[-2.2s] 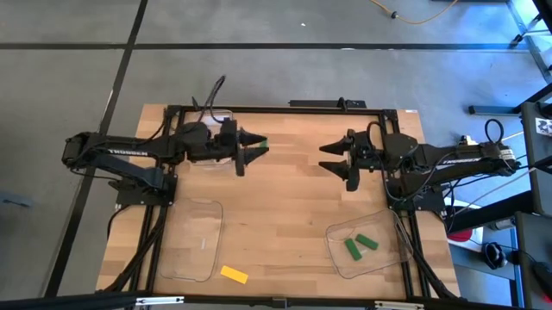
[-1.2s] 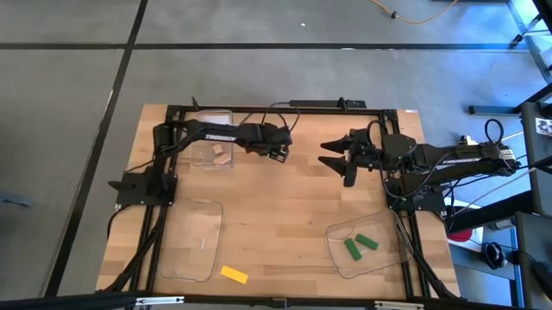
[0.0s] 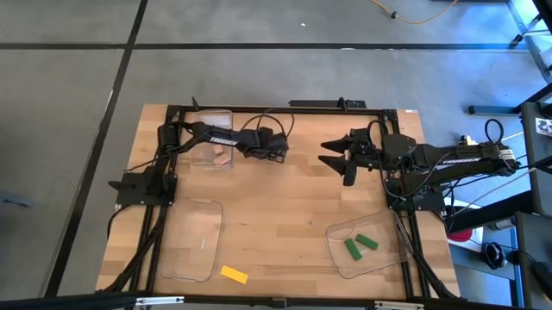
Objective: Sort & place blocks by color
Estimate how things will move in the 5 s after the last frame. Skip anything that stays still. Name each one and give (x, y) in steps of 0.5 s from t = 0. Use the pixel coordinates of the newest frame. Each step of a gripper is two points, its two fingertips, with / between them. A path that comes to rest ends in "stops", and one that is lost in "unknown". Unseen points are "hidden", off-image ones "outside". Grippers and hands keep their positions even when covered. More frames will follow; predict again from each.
green rectangular block: hidden hidden hidden (279, 164) (284, 166) (286, 167) (298, 168) (315, 183) (340, 218) hidden hidden
robot's left gripper: (260, 153)/(268, 156) (267, 148)/(271, 150) (276, 157)/(278, 161) (276, 169)/(277, 174) (282, 171)/(282, 176) (284, 172)/(284, 177) (277, 167)/(276, 174) (253, 144)/(254, 154) (254, 141)/(255, 151) (253, 137)/(255, 147) (253, 135)/(255, 145)
robot's right gripper: (319, 157)/(321, 145) (319, 158)/(321, 146) (316, 166)/(318, 153) (300, 174)/(300, 162) (285, 169)/(283, 158) (284, 168)/(283, 161) (291, 167)/(291, 163) (326, 165)/(326, 160) (334, 214)/(332, 210) (364, 255)/(367, 250) (367, 251)/(366, 244)

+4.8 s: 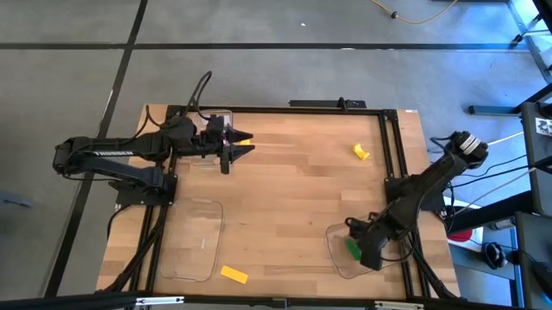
robot's right gripper: (365, 252)/(366, 247) (364, 250)/(363, 243) (362, 251)/(358, 245) (357, 249)/(353, 242) (357, 252)/(352, 242) (361, 248)/(357, 236) (356, 219)/(358, 208) (323, 188)/(323, 181) (323, 173)/(323, 163) stops

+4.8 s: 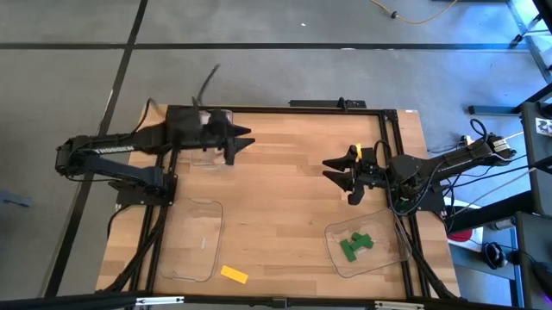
yellow cube: (245, 143) (245, 143) hidden hidden hidden hidden hidden (273, 158) (270, 163) (240, 194) hidden
robot's left gripper: (251, 131)/(255, 140) (246, 126)/(249, 136) (247, 141)/(248, 150) (247, 139)/(246, 148) (245, 142)/(243, 151) (247, 142)/(246, 147) (274, 133)/(275, 139) (275, 160)/(275, 166) (273, 161)/(274, 167) (250, 194)/(249, 201) (205, 230)/(204, 237)

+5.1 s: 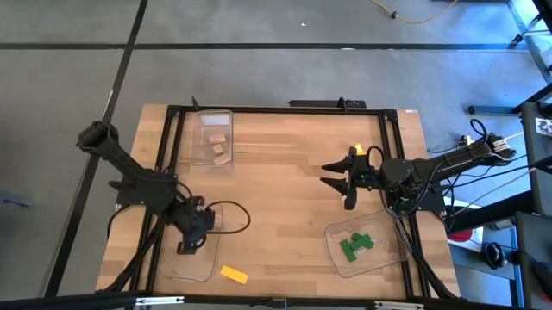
robot's left gripper: (203, 229)/(202, 236) (203, 230)/(202, 237) (203, 227)/(202, 239) (201, 223)/(199, 236) (249, 156)/(252, 169) (268, 158)/(268, 169) stops
robot's right gripper: (320, 178)/(321, 168) (320, 178)/(321, 167) (320, 178)/(321, 167) (320, 178)/(321, 167) (320, 178)/(321, 167) (320, 178)/(321, 167) (320, 177)/(321, 167) (350, 155)/(359, 153) (363, 156)/(373, 158) (362, 153)/(371, 156) (364, 157)/(371, 161)

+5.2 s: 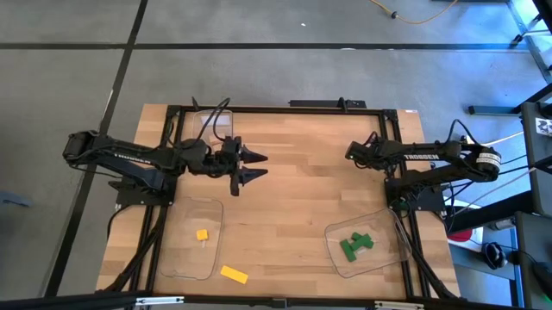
yellow arch block: hidden hidden (324, 144) (306, 146) (289, 152) (287, 154) (286, 155) (278, 153) (262, 156) (252, 164) (252, 163)
robot's left gripper: (268, 159)/(268, 171) (268, 161)/(268, 172) (267, 158)/(268, 169) (266, 147)/(270, 161) (279, 147)/(284, 165) (283, 149)/(288, 166) (285, 150)/(289, 161) (283, 153)/(285, 160) (252, 150)/(255, 157) (251, 163)/(251, 169) (251, 161)/(251, 167)
robot's right gripper: (366, 158)/(370, 160) (360, 157)/(362, 157) (324, 146)/(325, 146) (309, 153)/(309, 153) (293, 155)/(294, 154) (291, 158)/(291, 157) (291, 158)/(292, 157) (292, 156)/(294, 155) (323, 153)/(330, 150) (327, 156)/(329, 146) (325, 159)/(327, 147)

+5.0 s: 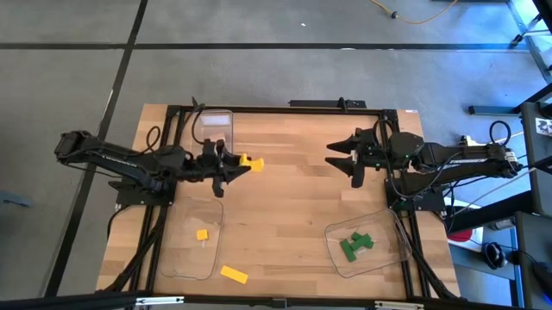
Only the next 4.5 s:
yellow arch block: (252, 163) (215, 205) hidden hidden (204, 221) (204, 221) (204, 221) (204, 221) (204, 221) hidden
robot's left gripper: (251, 161)/(251, 167) (223, 208)/(223, 215) (198, 215)/(199, 222) (203, 217)/(204, 223) (201, 216)/(203, 225) (200, 217)/(203, 226) (207, 213)/(209, 223) (258, 173)/(259, 185) (263, 173)/(263, 185) (251, 234)/(248, 246)

